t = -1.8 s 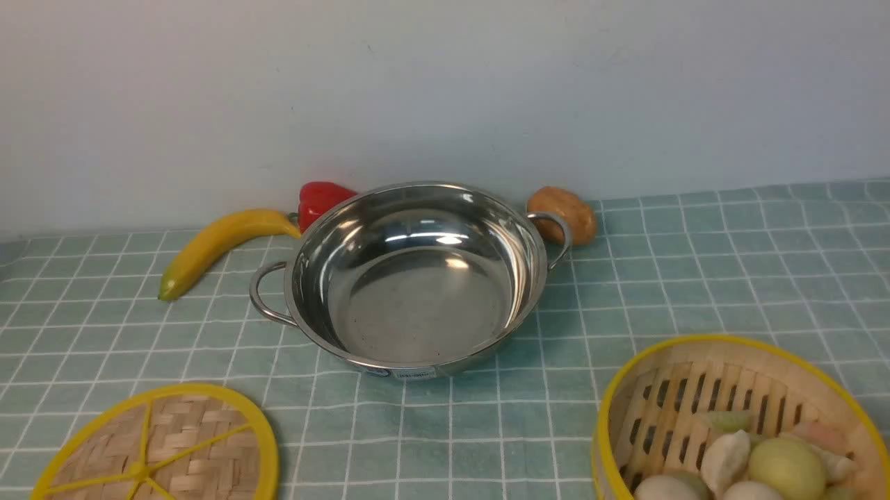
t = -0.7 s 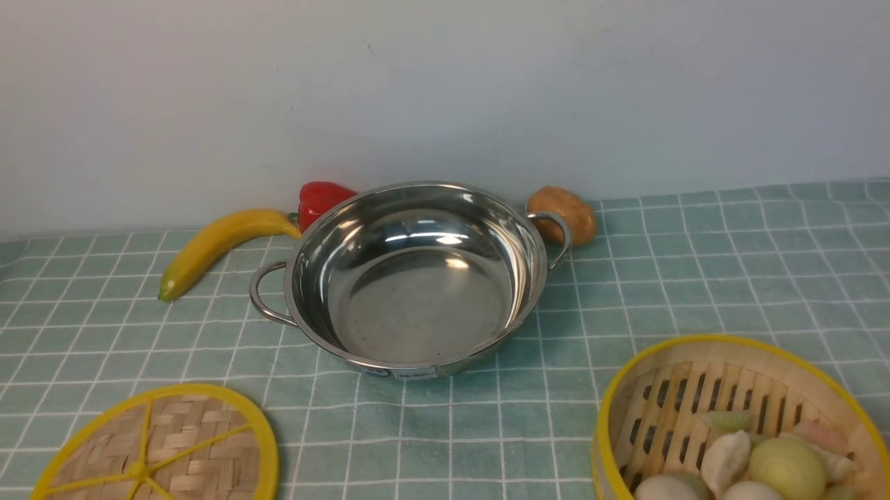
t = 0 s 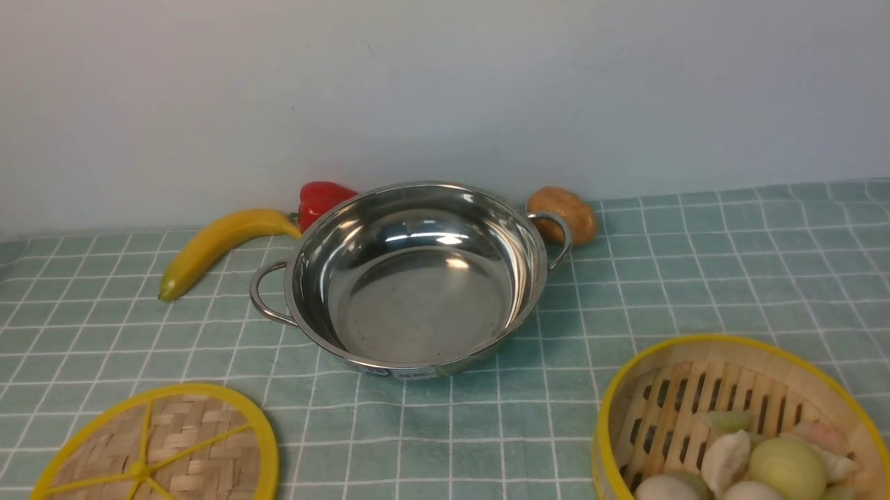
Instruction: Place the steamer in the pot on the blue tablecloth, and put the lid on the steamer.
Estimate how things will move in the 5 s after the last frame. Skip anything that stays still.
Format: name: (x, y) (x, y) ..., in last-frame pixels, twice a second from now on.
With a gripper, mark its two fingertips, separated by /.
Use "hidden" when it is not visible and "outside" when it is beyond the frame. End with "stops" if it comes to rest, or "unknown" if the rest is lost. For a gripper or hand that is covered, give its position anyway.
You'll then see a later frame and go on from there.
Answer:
bamboo steamer basket with food: (744, 447) (744, 447) (744, 447) (744, 447) (744, 447) (744, 447) (744, 447) (744, 447) (748, 451) (752, 440) (694, 340)
robot's right gripper: outside outside outside/(844, 491) outside outside outside outside outside outside outside (685, 440)/(688, 431)

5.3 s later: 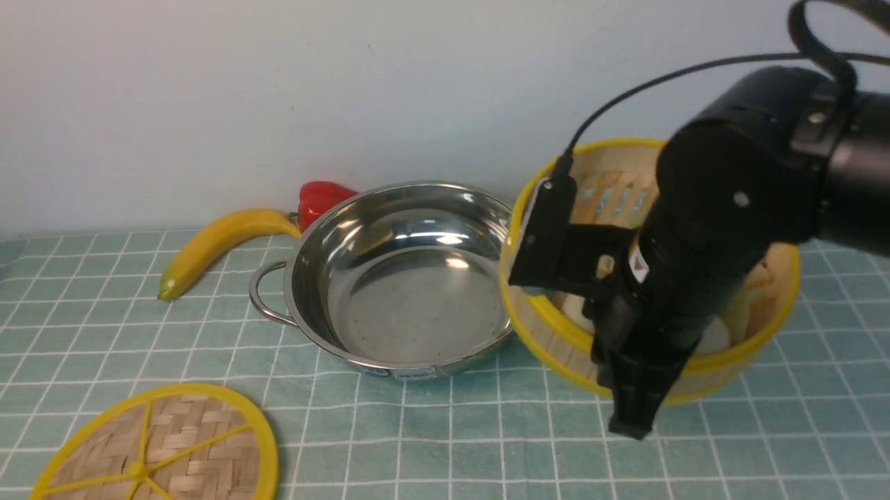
bamboo steamer basket with food: (649, 271) (493, 247) (404, 246) (408, 263) (411, 272) stops
robot's right gripper: (623, 382)/(625, 374) (421, 302)/(423, 294) (403, 334)/(404, 327) (412, 348)/(412, 341) (408, 354)/(410, 331) (405, 347)/(410, 321) (375, 326)/(384, 300) (398, 83)/(398, 83) (465, 12)/(468, 10) outside outside

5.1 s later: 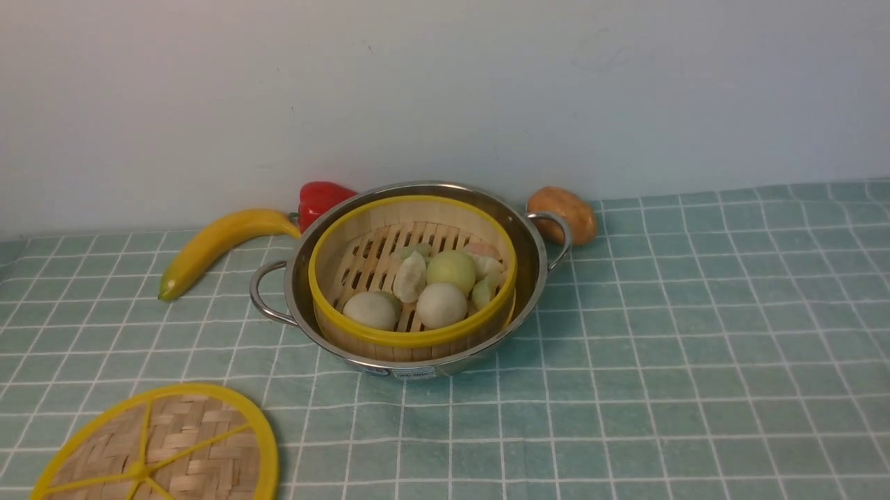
yellow-rimmed woven bamboo lid: (149, 476) (149, 476) (149, 476) (149, 476) (149, 476) (149, 476) (149, 476) (149, 476) (149, 476) (149, 475) (134, 448)
robot's left gripper: outside outside outside outside (57, 469)/(75, 458) outside (59, 432)/(92, 432) (111, 456)/(140, 455) (122, 466)/(151, 465) (132, 482)/(146, 481) (125, 453)/(138, 454)

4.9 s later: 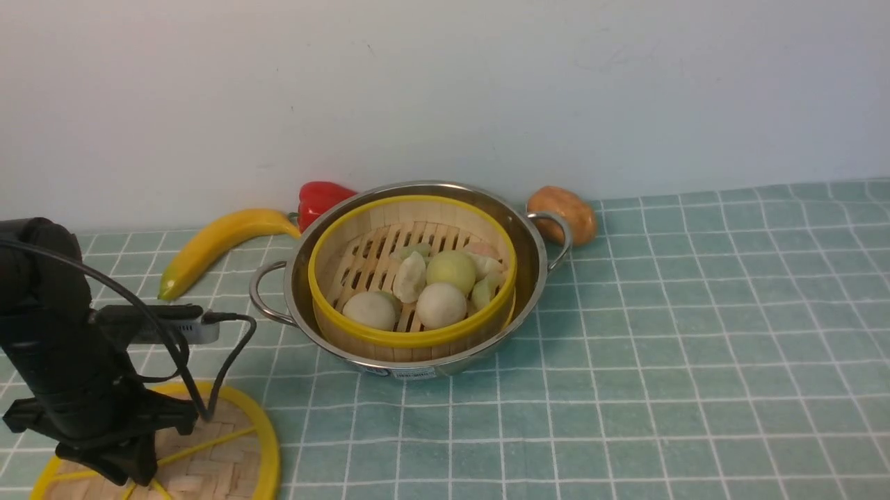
yellow-rimmed woven bamboo lid: (150, 472) (174, 319) (284, 227) (404, 236) (405, 238) (400, 242) (407, 252) (412, 263) stops
robot's left gripper: (133, 475)/(146, 475) (73, 297)/(87, 300) (323, 195)/(332, 204) (394, 212)/(402, 221) (382, 208)/(389, 217) (387, 218)/(394, 226) (397, 217)/(404, 226) (409, 230)/(415, 238) (402, 213)/(419, 237) (352, 63)/(404, 112) (364, 41)/(398, 71)

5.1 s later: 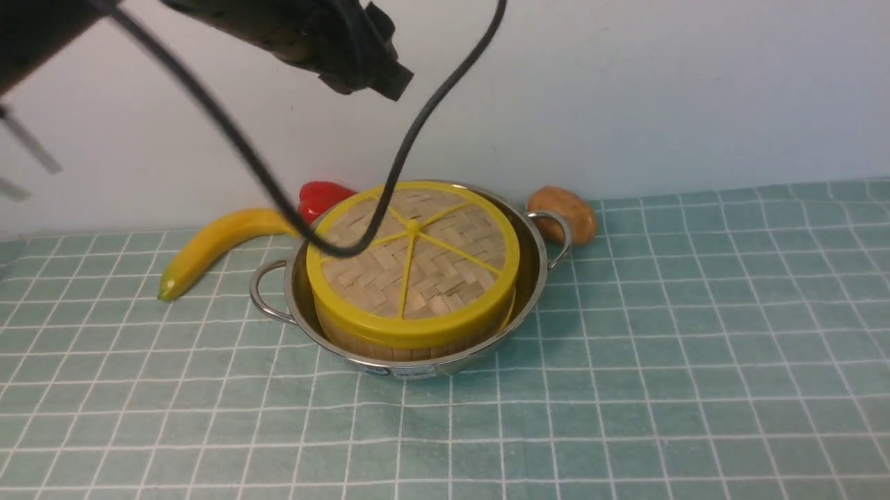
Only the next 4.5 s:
robot's left gripper: (350, 38)/(383, 61) (97, 325)/(124, 329) (31, 479)/(63, 481) outside stops

